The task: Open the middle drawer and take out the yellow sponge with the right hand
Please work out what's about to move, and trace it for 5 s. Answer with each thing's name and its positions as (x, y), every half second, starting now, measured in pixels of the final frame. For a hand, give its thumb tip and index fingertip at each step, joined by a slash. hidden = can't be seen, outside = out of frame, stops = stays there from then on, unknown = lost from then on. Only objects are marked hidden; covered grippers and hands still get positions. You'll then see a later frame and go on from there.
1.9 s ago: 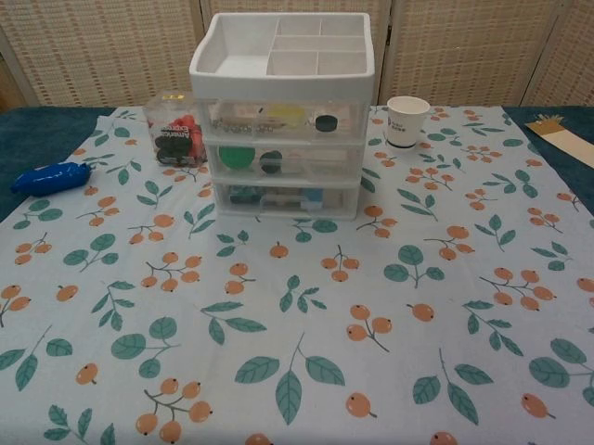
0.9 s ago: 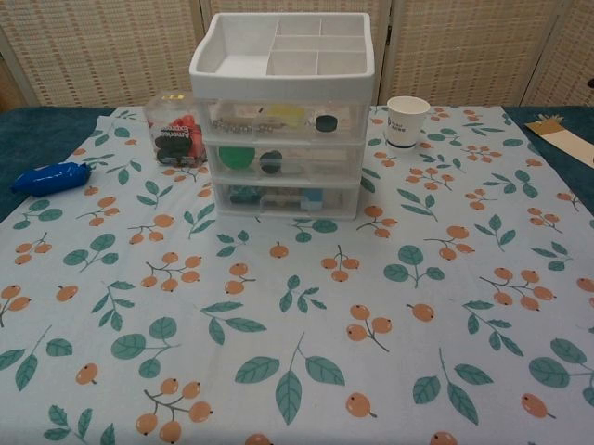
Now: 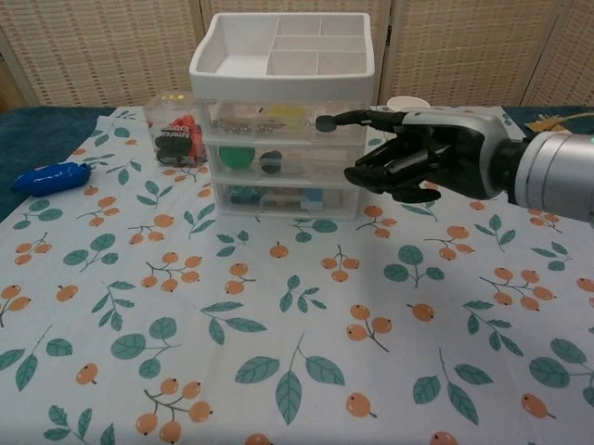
clear plastic drawer: (286, 113) (286, 113) (286, 113) (284, 112) (281, 114) (279, 123) (280, 126) (280, 126) (280, 126) (280, 126) (274, 146)
yellow sponge in clear wrapper: (286, 115) (286, 115) (286, 115) (284, 114) (281, 115) (278, 125) (279, 127) (279, 128) (279, 128) (279, 128) (273, 147)
five-fingered robot hand: (346, 172)/(329, 121) (290, 172)/(282, 127) (262, 177)/(260, 135) (256, 173)/(254, 134) (252, 175)/(249, 136) (253, 188)/(245, 148) (273, 204)/(259, 157) (312, 179)/(281, 119) (350, 157)/(324, 99) (344, 168)/(315, 123) (346, 185)/(309, 150)

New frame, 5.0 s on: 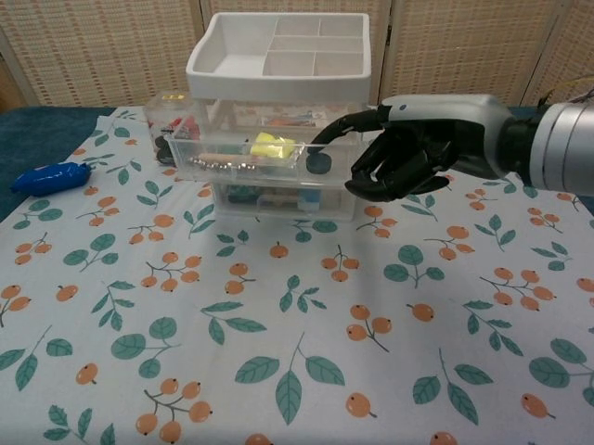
clear plastic drawer: (274, 146) (271, 160) (270, 164) stops
yellow sponge in clear wrapper: (273, 147) (272, 163) (271, 165) (271, 165) (271, 165) (271, 165) (270, 166) (267, 166) (263, 166) (268, 168) (289, 116)
five-fingered robot hand: (346, 185)/(309, 150) (361, 196)/(315, 145) (370, 143)/(316, 61) (321, 88)/(261, 45) (304, 128)/(253, 96) (309, 158)/(251, 122) (299, 170)/(242, 139) (296, 173)/(243, 146) (289, 178)/(244, 155) (287, 178)/(253, 159) (308, 130)/(273, 101)

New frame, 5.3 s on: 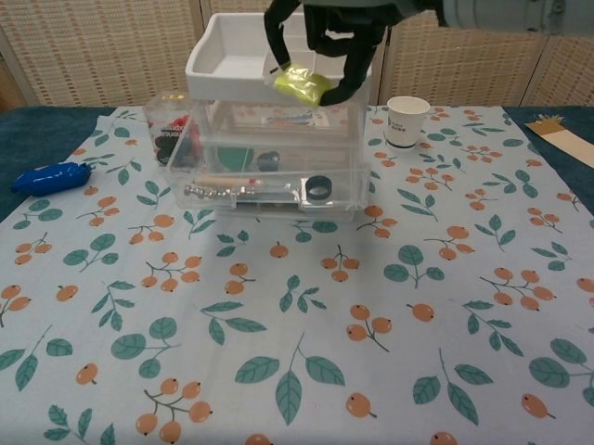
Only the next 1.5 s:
yellow sponge in clear wrapper: (302, 84) (443, 137) (422, 204) (384, 240)
five-fingered robot hand: (321, 102)/(285, 67) (459, 156)/(427, 118) (436, 221)/(408, 189) (423, 249)/(376, 193)

